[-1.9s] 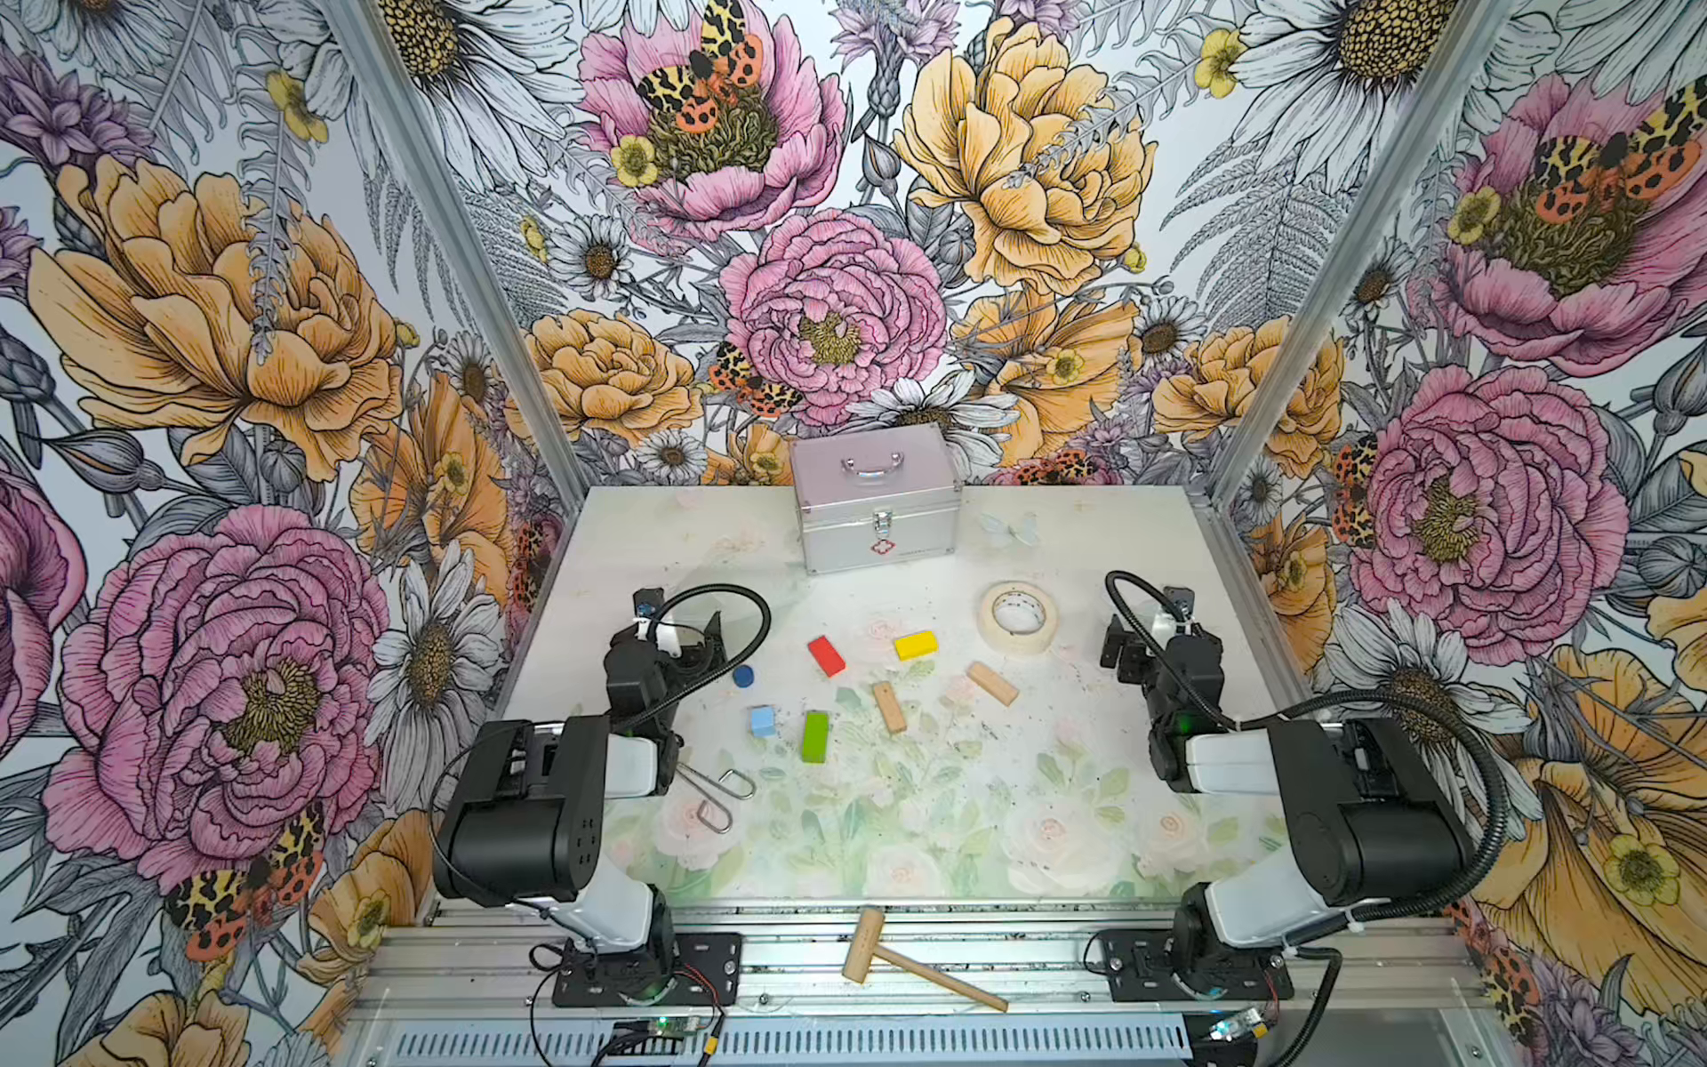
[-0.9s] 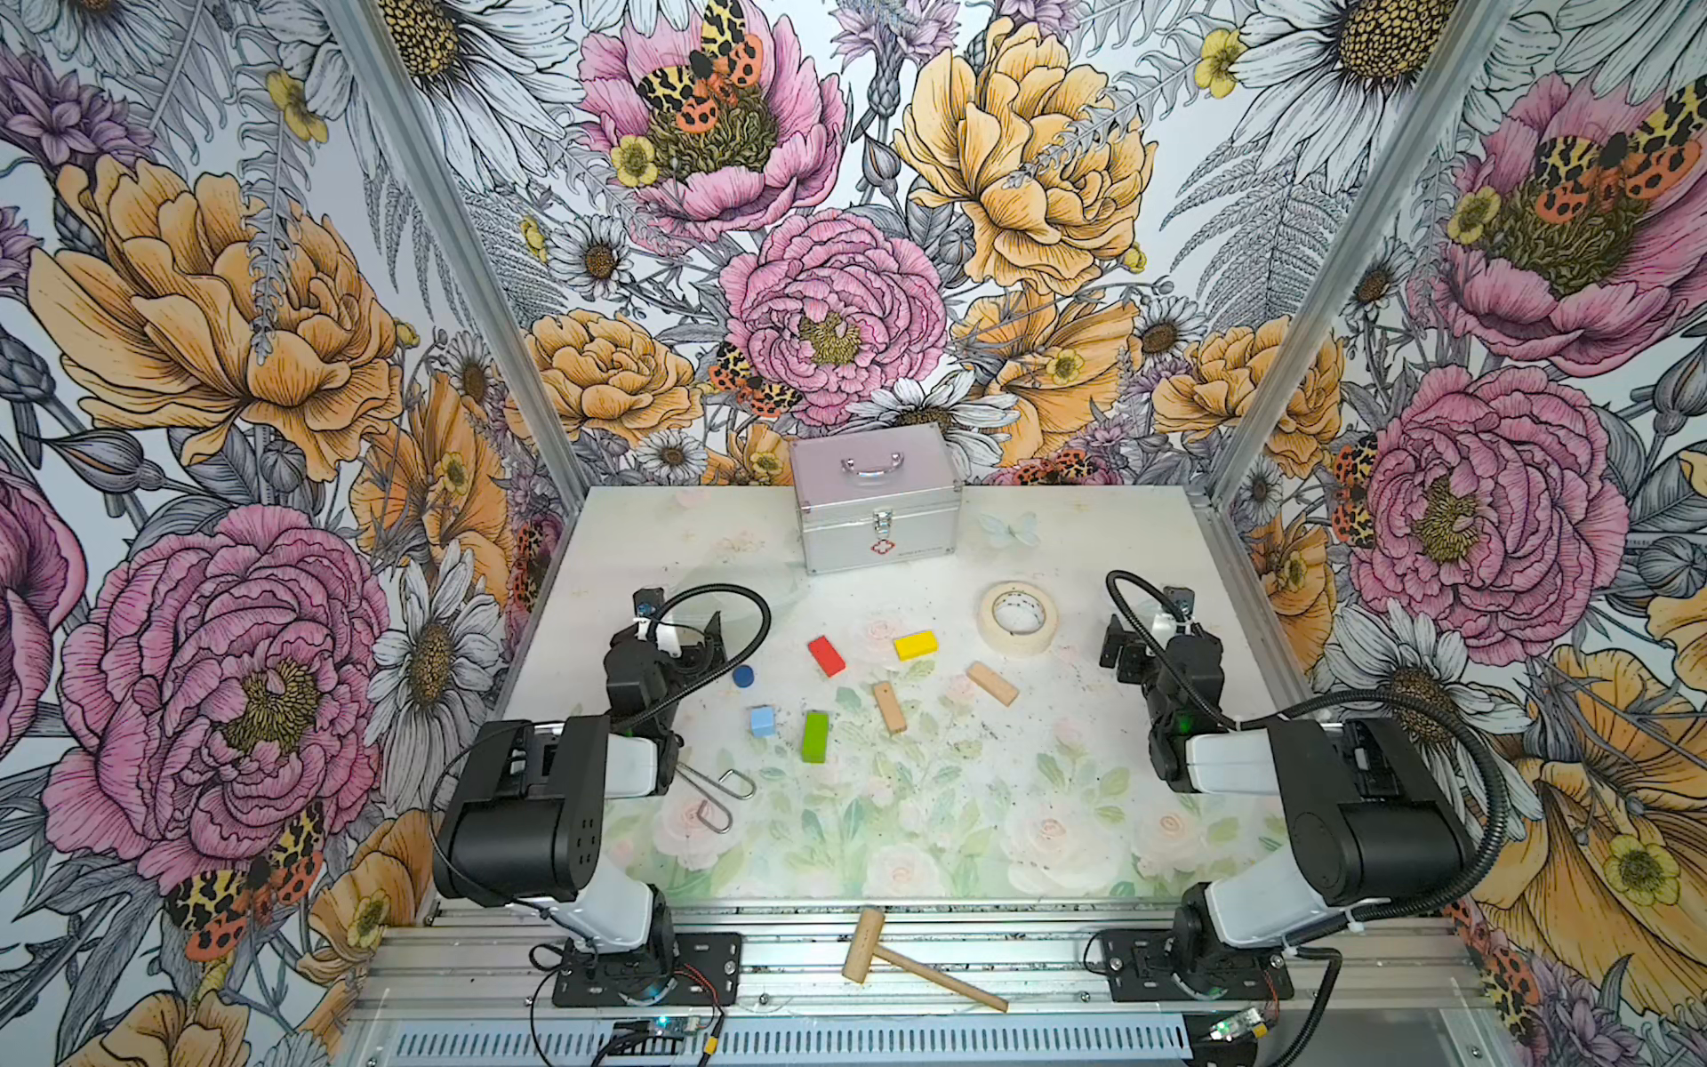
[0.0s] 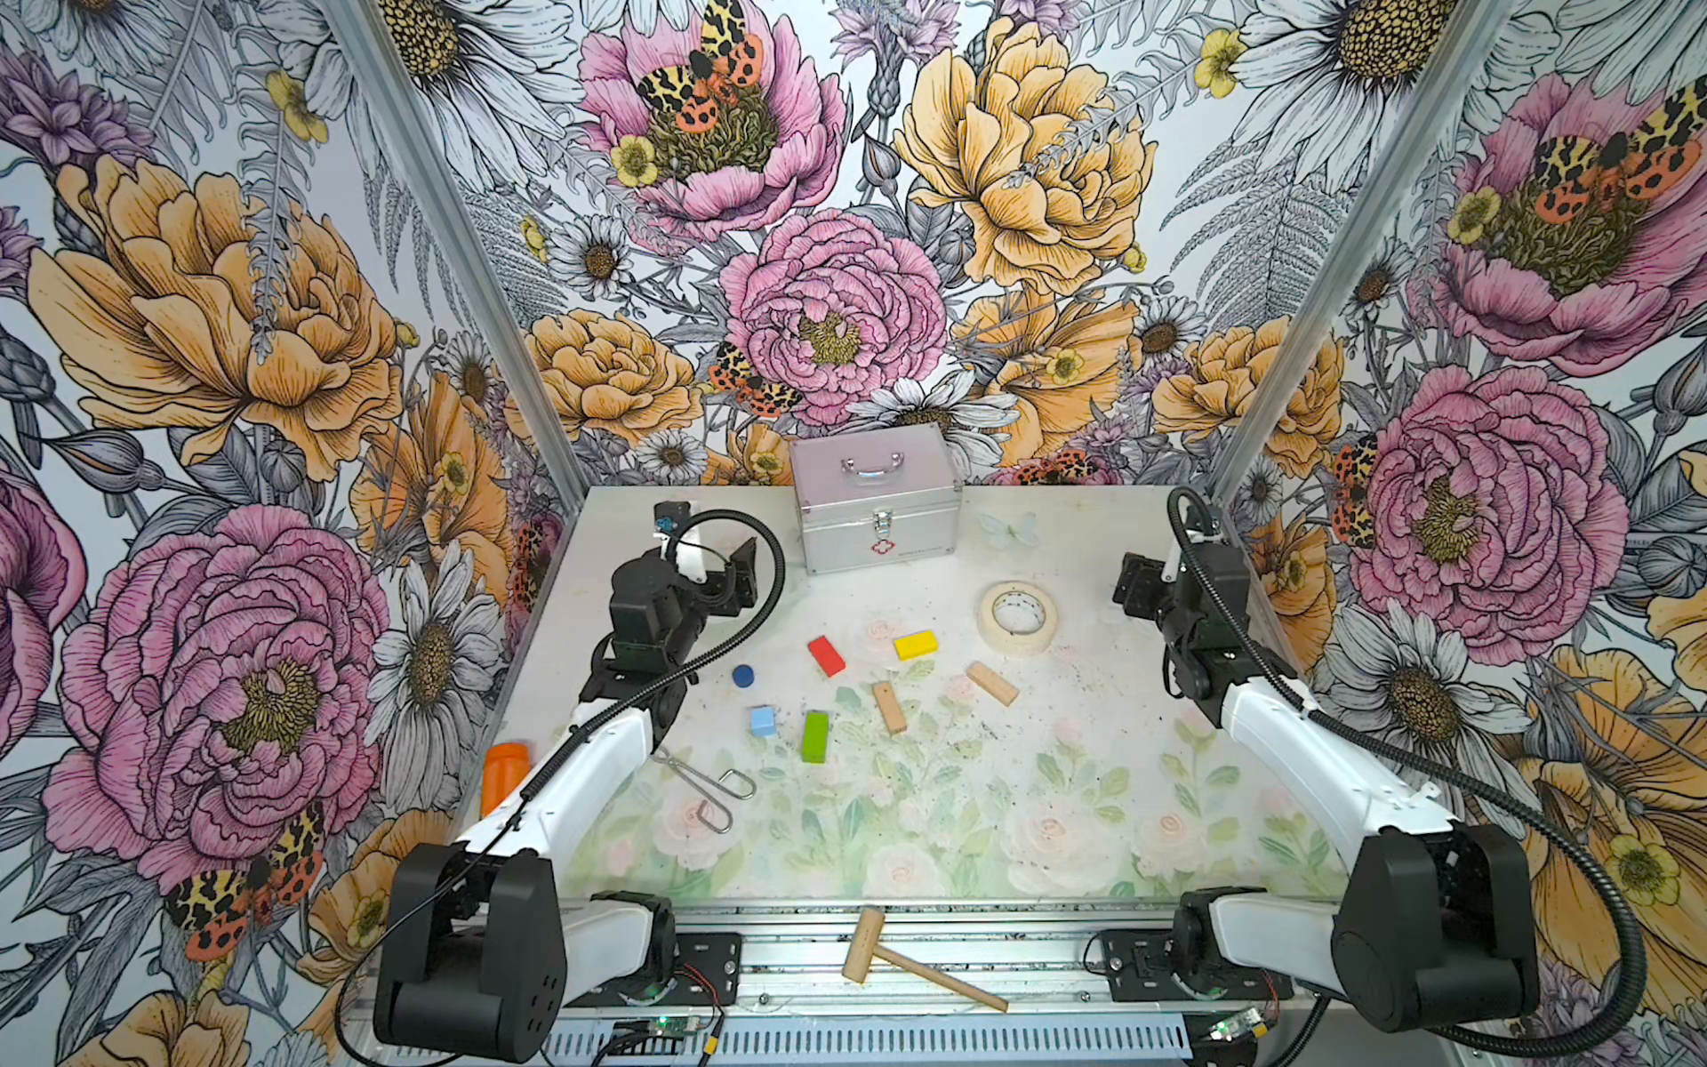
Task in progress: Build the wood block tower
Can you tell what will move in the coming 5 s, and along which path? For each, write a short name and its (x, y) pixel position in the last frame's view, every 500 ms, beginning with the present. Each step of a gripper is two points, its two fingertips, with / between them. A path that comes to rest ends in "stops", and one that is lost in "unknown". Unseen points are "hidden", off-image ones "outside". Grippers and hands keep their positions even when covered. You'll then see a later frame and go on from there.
left gripper: (717, 560)/(752, 552) (918, 568)/(912, 598) (955, 611)/(945, 638) (966, 628)/(951, 651) (975, 640)/(956, 662) (977, 644)/(958, 667) (978, 647)/(960, 669) (979, 652)/(964, 670) (980, 660)/(967, 673) (971, 664)/(959, 678) (961, 670)/(953, 683)
right gripper: (1118, 587)/(1139, 566) (1038, 670)/(1043, 640) (1026, 712)/(1037, 686) (1022, 712)/(1034, 687) (1016, 711)/(1030, 687) (1011, 708)/(1026, 686) (1011, 705)/(1025, 686) (1005, 701)/(1018, 686) (1002, 698)/(1013, 685) stops

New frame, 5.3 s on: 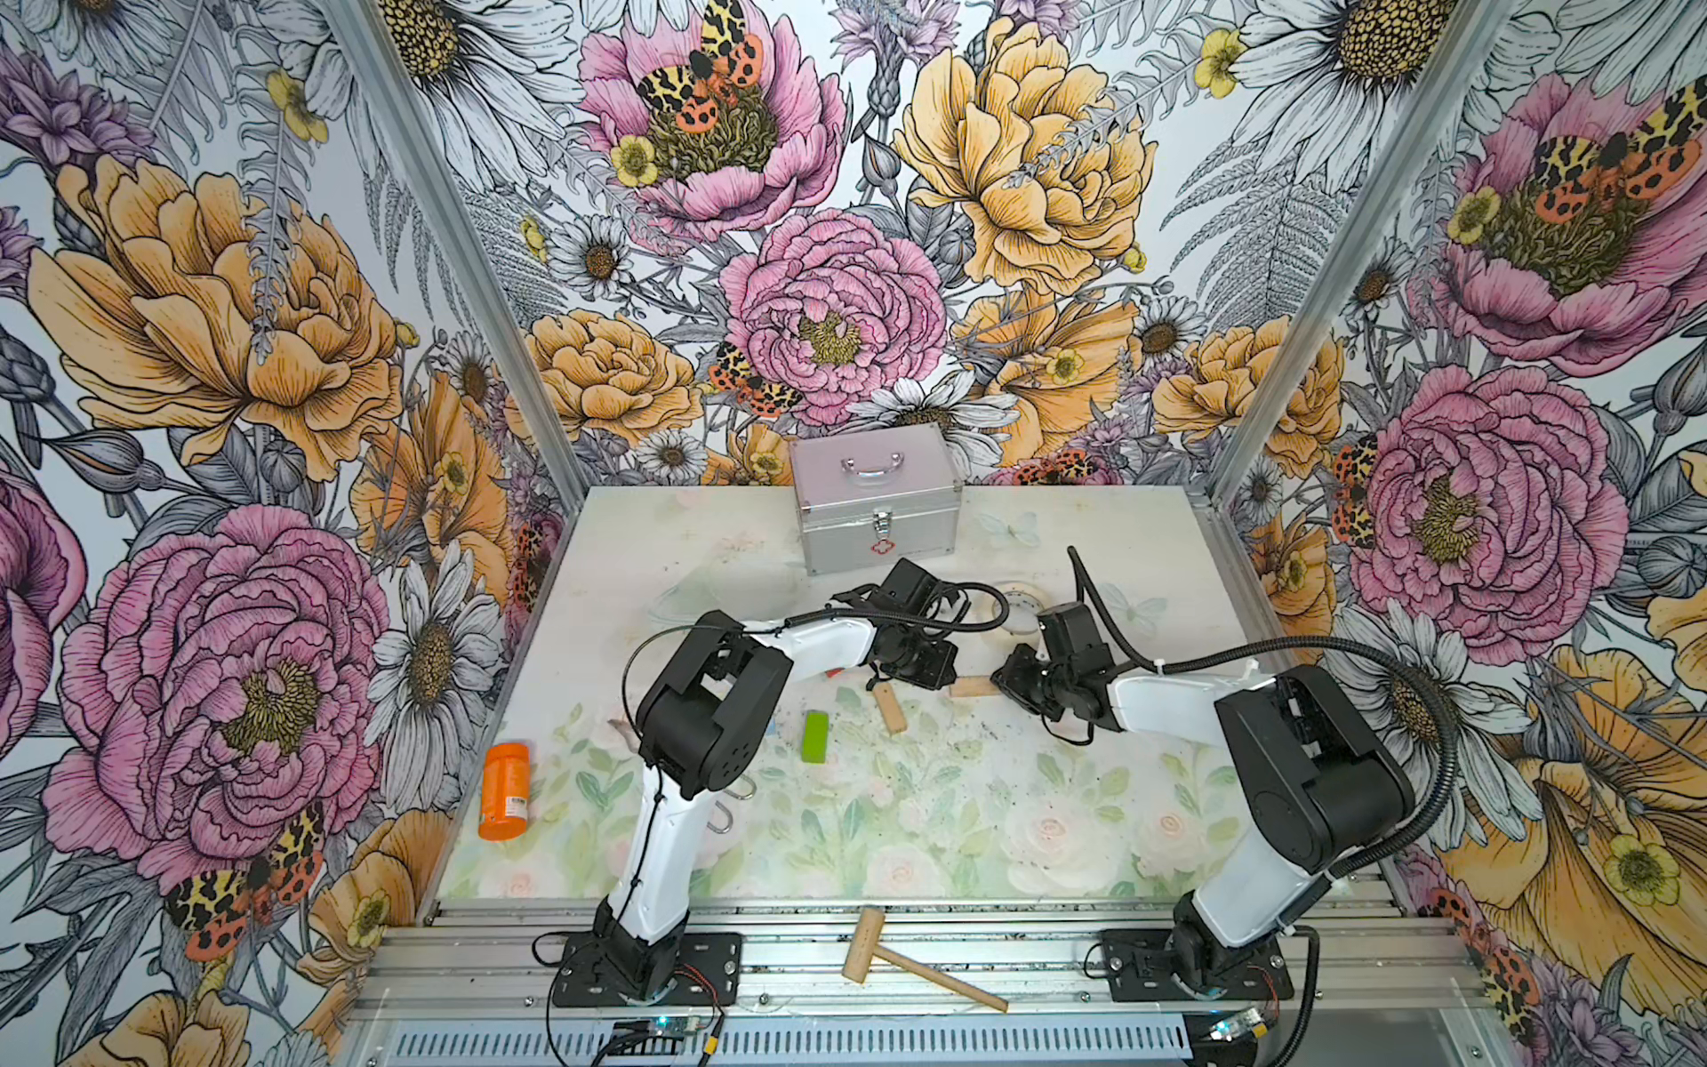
plain wooden block: (976, 686) (965, 688) (955, 691) (949, 692) stops
left gripper: (955, 675)/(950, 688) (944, 680)/(941, 693) (934, 683)/(931, 696) (930, 684)/(927, 697) (928, 686)/(926, 699) (925, 686)/(923, 699) (921, 686)/(919, 700) (920, 684)/(918, 702) (917, 671)/(912, 690) (910, 650)/(903, 672) (904, 630)/(893, 654)
right gripper: (992, 691)/(995, 675) (982, 690)/(983, 675) (974, 694)/(971, 680) (967, 695)/(964, 681) (964, 696)/(962, 683) (960, 698)/(958, 684) (956, 699)/(955, 686) (955, 700)/(955, 684) (960, 701)/(959, 682) (968, 700)/(966, 680) (976, 699)/(974, 678)

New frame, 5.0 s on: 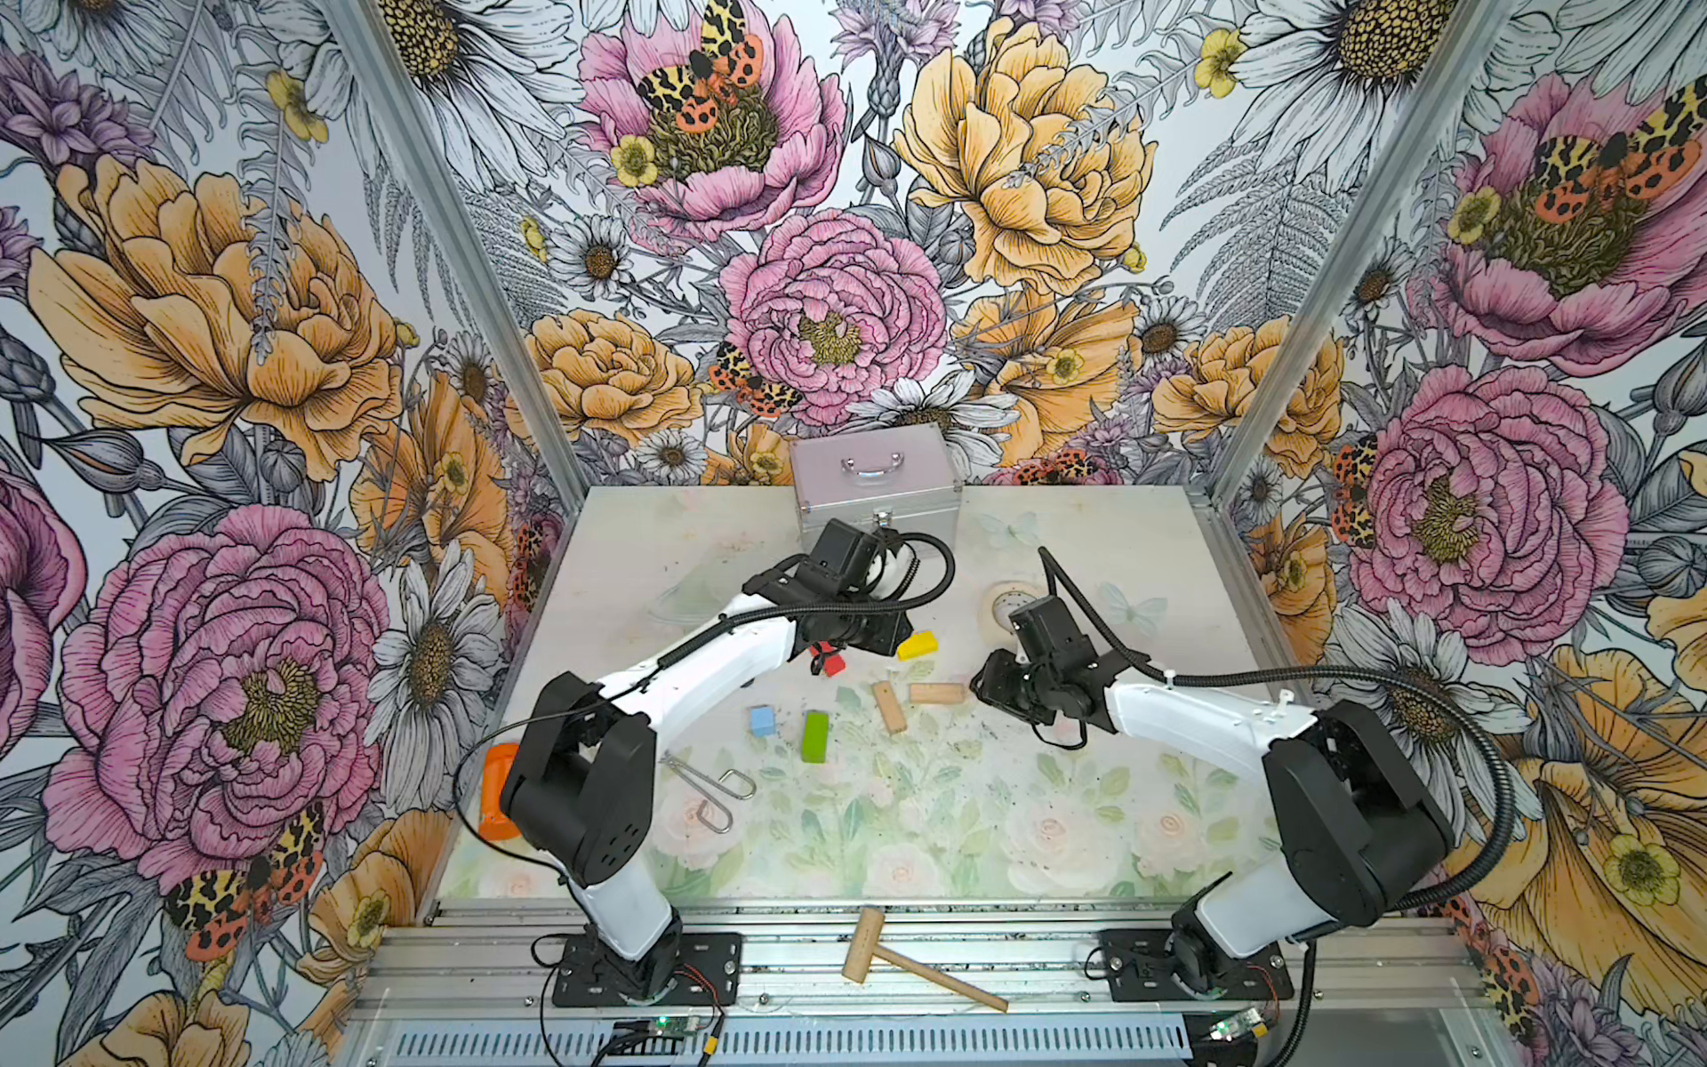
plain wooden block: (888, 704) (888, 704) (888, 704) (888, 704) (888, 705) (888, 706) (888, 707) (886, 709) (896, 720) (910, 734) (923, 747)
left gripper: (904, 630)/(893, 654) (840, 619)/(827, 650) (803, 621)/(790, 657) stops
right gripper: (976, 699)/(974, 678) (923, 671)/(920, 645) (882, 682)/(885, 657) (872, 696)/(888, 678) (870, 706)/(894, 694) (870, 712)/(897, 700) (870, 718)/(899, 707) (872, 718)/(894, 709) (883, 728)/(904, 719) (896, 742)/(918, 730) (910, 755)/(931, 742)

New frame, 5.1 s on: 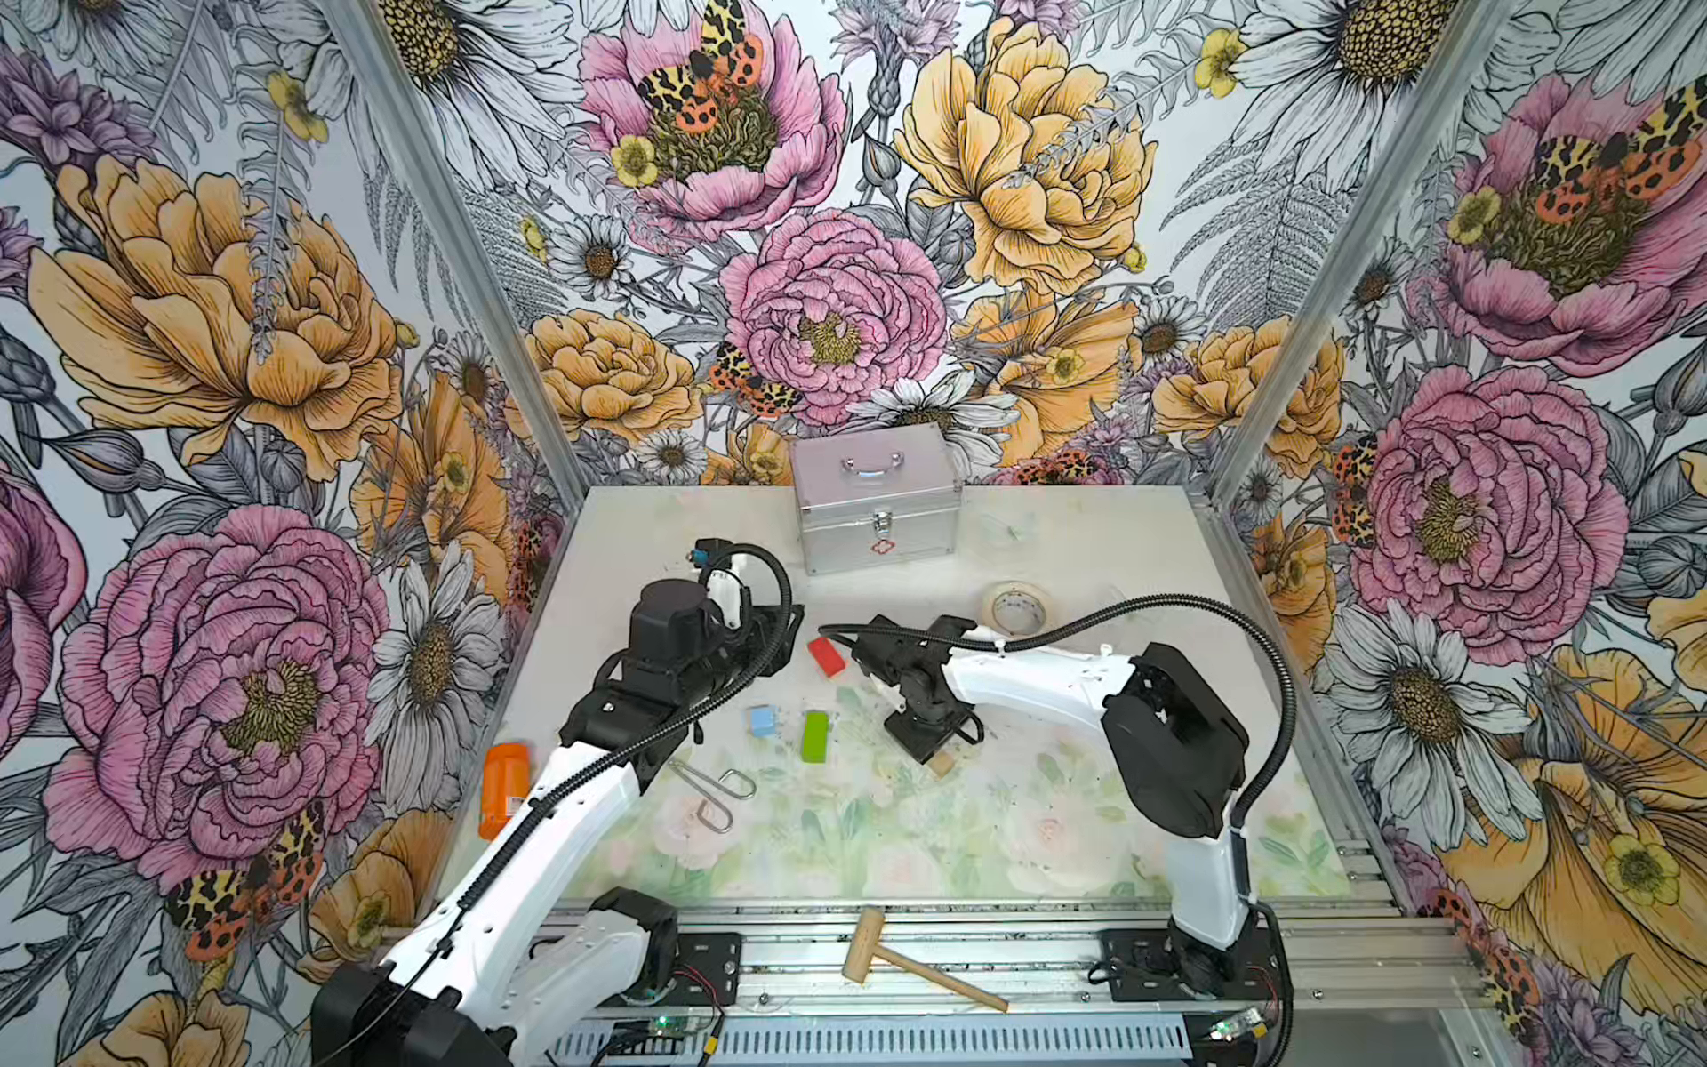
left gripper: (798, 622)/(784, 659) (799, 622)/(786, 659) (800, 622)/(787, 659) (800, 622)/(787, 659) (800, 622)/(787, 659) (800, 622)/(787, 659) (800, 622)/(787, 659) (817, 633)/(804, 669) (860, 662)/(848, 693) (896, 689)/(886, 715) (907, 702)/(899, 726)
right gripper: (912, 758)/(934, 744) (925, 779)/(935, 761) (922, 790)/(927, 769) (925, 786)/(929, 765) (929, 781)/(932, 760) (928, 773)/(930, 752) (925, 761)/(927, 737) (940, 744)/(939, 717) (969, 729)/(967, 703) (991, 717)/(988, 690) (983, 715)/(983, 689)

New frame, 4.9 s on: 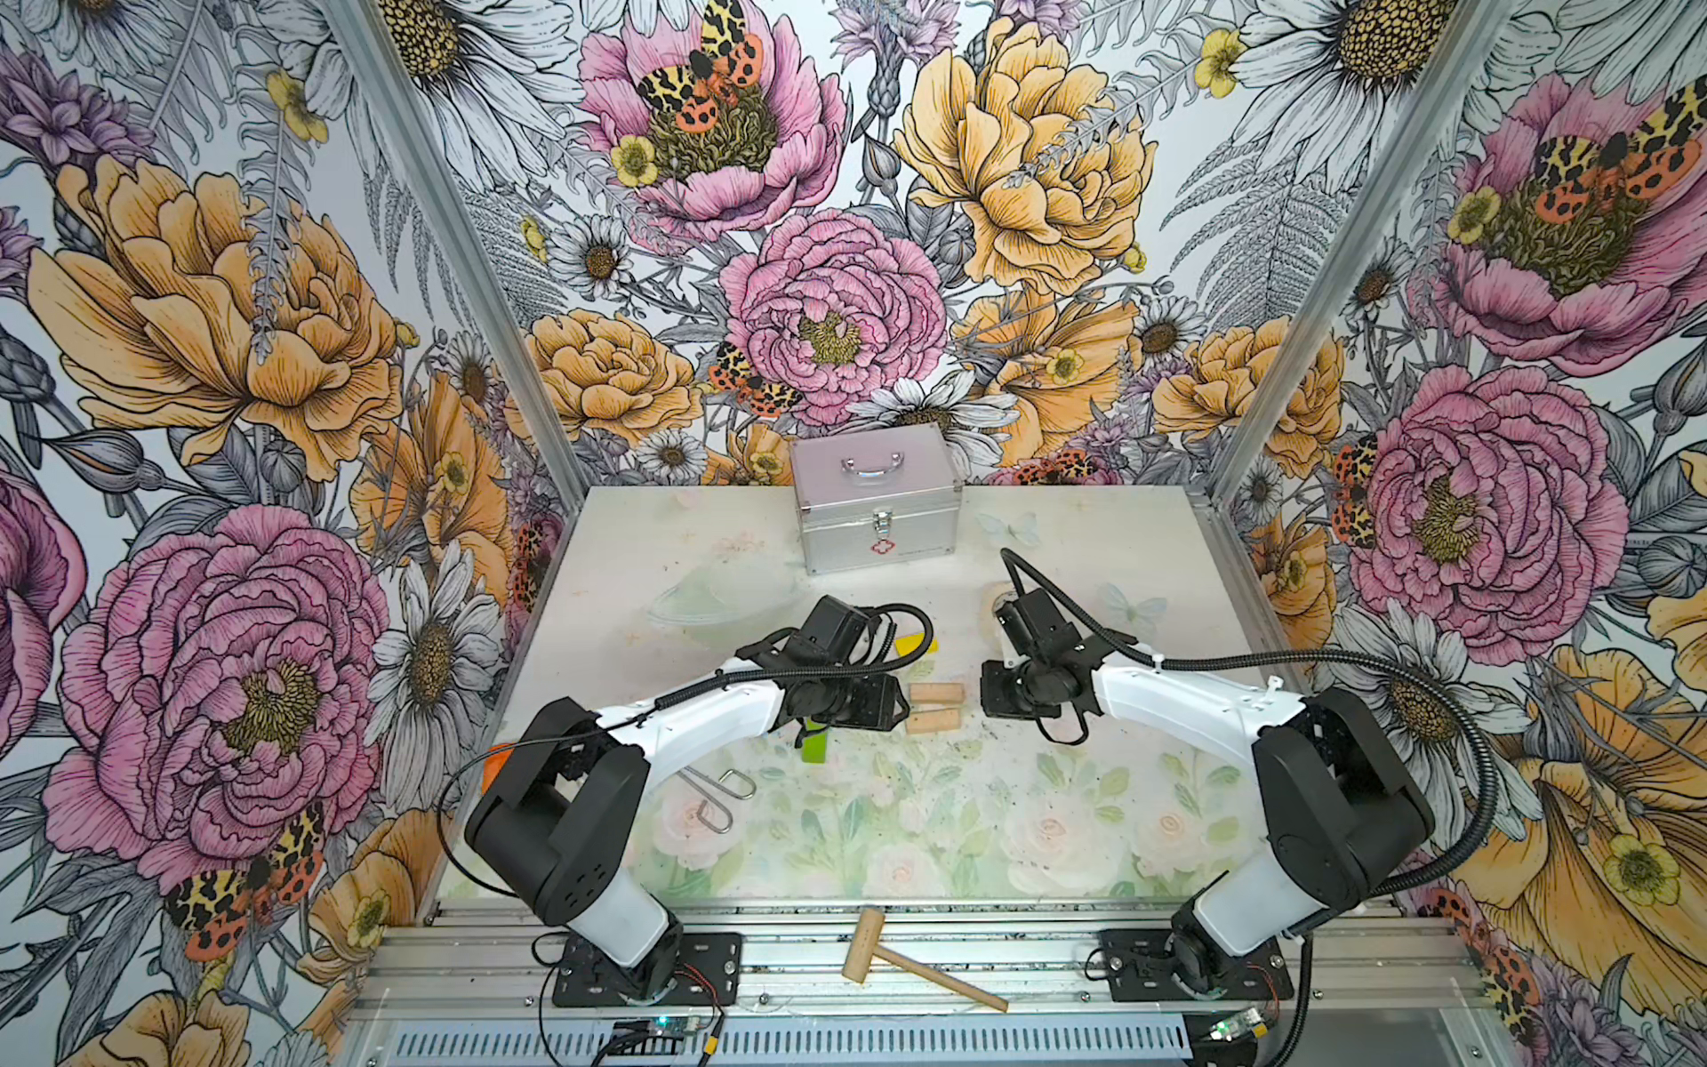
right gripper: (984, 715)/(984, 688) (977, 715)/(977, 692) (966, 718)/(966, 698) (957, 722)/(957, 705) stops

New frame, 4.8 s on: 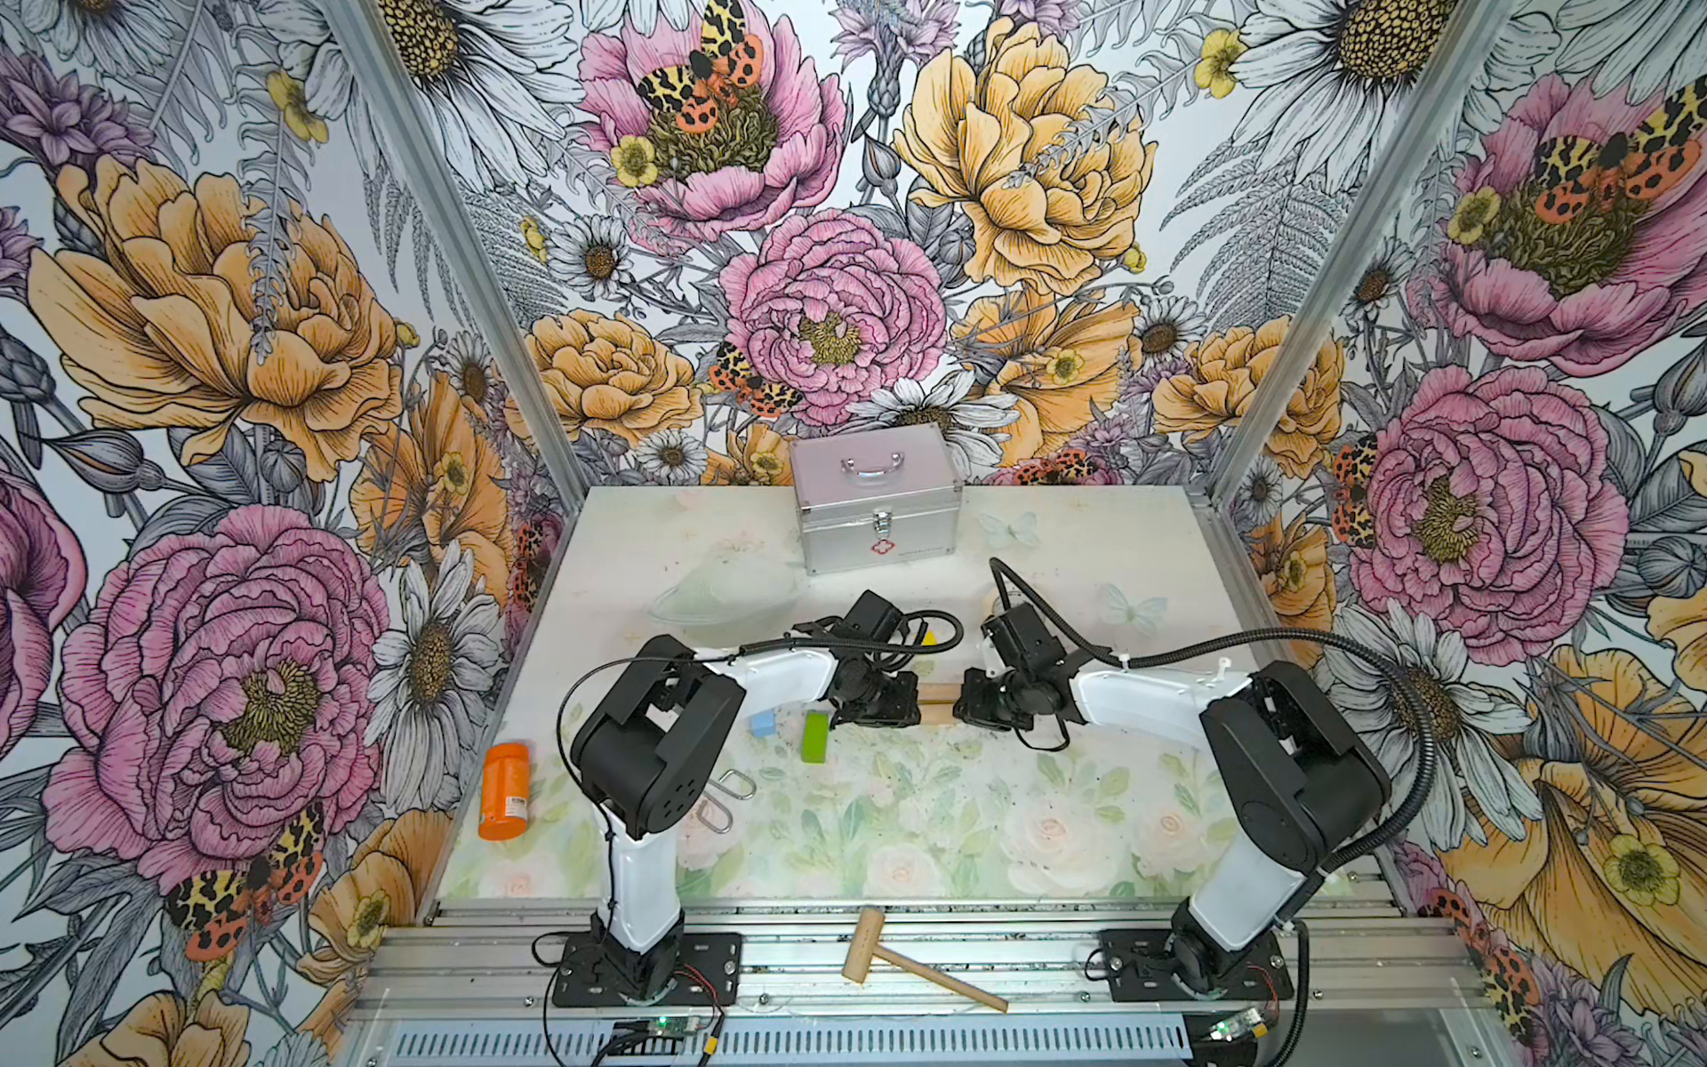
left gripper: (918, 707)/(915, 723) (918, 704)/(915, 723) (918, 704)/(915, 723) (918, 704)/(917, 721) (918, 704)/(918, 720) (920, 702)/(918, 720) (922, 698)/(919, 720) (921, 689)/(917, 712) (916, 672)/(908, 693) (896, 667)/(888, 691) (896, 667)/(888, 691)

